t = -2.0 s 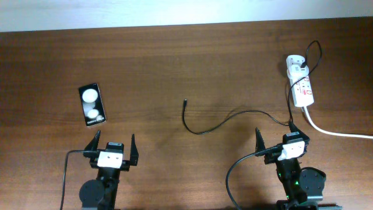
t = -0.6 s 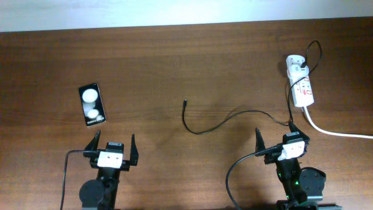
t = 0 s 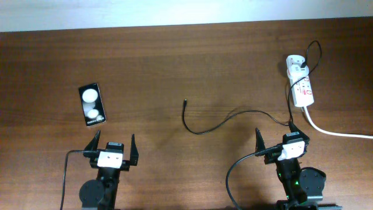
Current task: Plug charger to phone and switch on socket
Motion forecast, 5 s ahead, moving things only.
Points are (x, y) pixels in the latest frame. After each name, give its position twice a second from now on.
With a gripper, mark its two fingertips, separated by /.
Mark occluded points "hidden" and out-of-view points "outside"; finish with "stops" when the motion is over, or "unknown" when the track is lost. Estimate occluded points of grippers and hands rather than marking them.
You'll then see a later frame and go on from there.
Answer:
robot's left gripper: (99, 131)/(131, 134) (98, 130)/(131, 133) (91, 109)/(126, 113) (77, 75)/(109, 77) (82, 89)/(107, 81) (74, 97)/(101, 86) (79, 107)/(104, 97) (81, 109)/(106, 99) (82, 106)/(106, 97) (81, 109)/(103, 98) (82, 108)/(101, 99)

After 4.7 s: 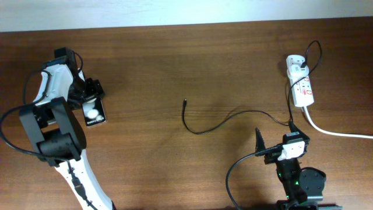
black flip phone: (92, 104) (92, 106) (92, 108) (92, 110) (91, 112) (91, 113) (91, 113) (93, 113) (95, 112) (119, 106) (135, 106)
robot's left gripper: (81, 108)/(102, 99) (83, 109)/(101, 100) (83, 112)/(106, 102) (83, 115)/(105, 102) (78, 116)/(100, 102) (80, 119)/(101, 105) (83, 119)/(104, 106) (85, 119)/(104, 108) (87, 118)/(104, 108) (112, 106)/(129, 99) (127, 107)/(144, 100)

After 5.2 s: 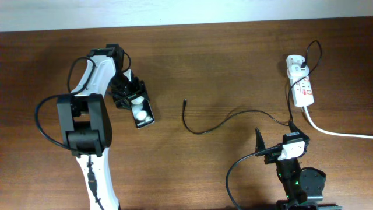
black flip phone: (139, 107) (147, 109) (151, 109) (153, 109) (155, 109) (158, 109) (160, 109) (164, 107) (171, 101) (175, 94) (174, 85)
robot's left gripper: (132, 108)/(148, 100) (140, 110)/(156, 102) (145, 111)/(160, 101) (146, 113)/(160, 103) (149, 113)/(163, 102) (154, 112)/(167, 100) (159, 112)/(170, 98) (159, 115)/(170, 100) (169, 107)/(176, 88) (174, 98)/(176, 77) (173, 94)/(173, 72)

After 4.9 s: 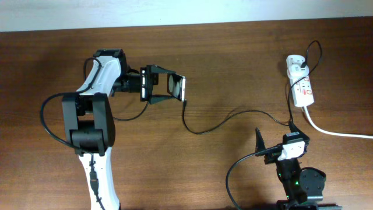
black flip phone: (176, 86) (167, 83) (159, 79) (155, 78) (154, 77) (154, 78) (154, 81) (155, 87) (156, 98) (158, 106) (160, 109)
robot's left gripper: (175, 94)/(175, 73) (165, 91)/(164, 69) (164, 90)/(162, 68) (154, 87)/(151, 66) (154, 88)/(151, 66) (154, 88)/(151, 66) (154, 90)/(152, 69) (153, 96)/(153, 75) (150, 108)/(156, 88) (149, 115)/(158, 98) (154, 116)/(165, 100)
robot's right gripper: (258, 129)/(288, 122) (258, 129)/(288, 122) (258, 129)/(288, 122) (258, 129)/(288, 122) (258, 129)/(288, 122) (258, 129)/(288, 122) (258, 129)/(288, 122) (254, 130)/(283, 123) (243, 122)/(267, 112) (227, 125)/(240, 117) (196, 120)/(210, 126)

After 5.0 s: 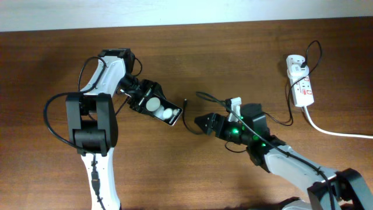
black flip phone: (160, 109) (160, 109) (160, 109) (158, 112) (162, 109) (180, 97) (202, 94) (219, 94) (215, 69) (206, 49) (205, 46)
robot's left gripper: (154, 116)/(165, 100) (155, 116)/(165, 100) (155, 115)/(165, 100) (155, 115)/(165, 99) (157, 112)/(166, 97) (159, 97)/(163, 90) (156, 86)/(161, 79) (145, 72)/(157, 70) (144, 68)/(157, 65) (156, 53)/(168, 47) (169, 49)/(176, 39)
robot's right gripper: (196, 120)/(210, 126) (172, 113)/(183, 117) (165, 108)/(172, 111) (165, 108)/(166, 108) (167, 105)/(167, 105) (184, 93)/(185, 93) (212, 91)/(212, 91) (226, 100)/(226, 100) (220, 62)/(220, 62) (211, 50)/(211, 50) (212, 49)/(212, 49)

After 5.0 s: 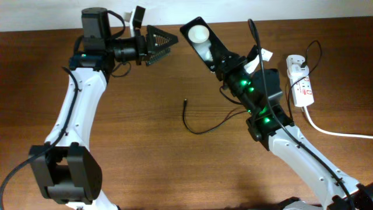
black flip phone: (205, 46) (204, 50) (204, 50) (201, 51) (200, 51) (199, 50) (186, 46) (169, 53) (155, 58) (139, 57) (129, 56)
robot's left gripper: (169, 49)/(176, 39) (178, 59)/(184, 44) (194, 52)/(198, 36) (194, 45)/(198, 32) (198, 41)/(199, 36) (198, 39)/(199, 38) (187, 35)/(187, 34) (158, 44)/(158, 43) (156, 46)/(156, 46) (142, 45)/(142, 44) (128, 44)/(128, 43)
robot's right gripper: (212, 49)/(212, 49) (211, 54)/(211, 55) (209, 54)/(209, 54) (207, 55)/(207, 55) (205, 55)/(205, 55) (205, 54)/(205, 55) (204, 47)/(203, 66) (197, 70)/(206, 92) (196, 110)/(220, 116) (202, 131)/(218, 129) (201, 110)/(213, 110)

